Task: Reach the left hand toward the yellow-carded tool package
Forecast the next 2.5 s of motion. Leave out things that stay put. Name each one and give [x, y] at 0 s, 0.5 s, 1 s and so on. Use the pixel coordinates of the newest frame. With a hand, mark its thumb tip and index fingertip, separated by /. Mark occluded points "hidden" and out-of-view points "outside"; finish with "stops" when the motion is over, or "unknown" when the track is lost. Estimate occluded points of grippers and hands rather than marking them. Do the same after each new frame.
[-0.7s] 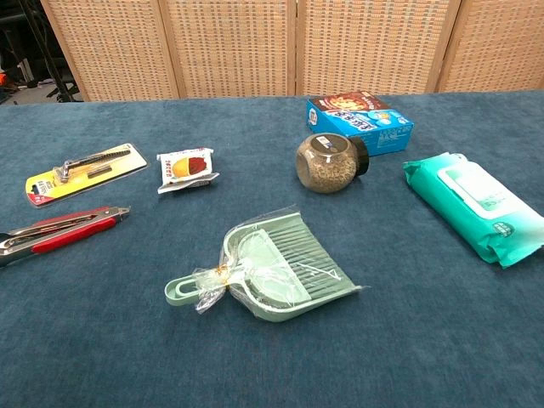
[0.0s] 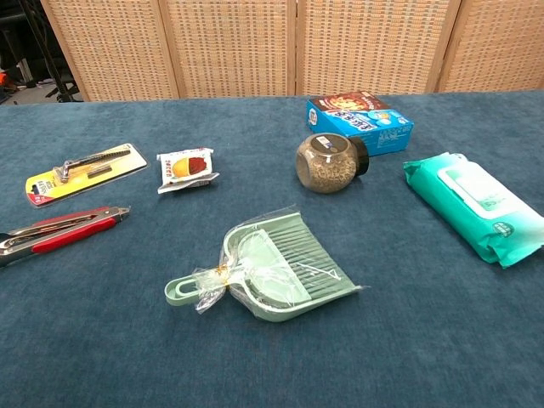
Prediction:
left robot hand: outside outside outside outside [2, 152]/[45, 129] [6, 167]/[48, 147]

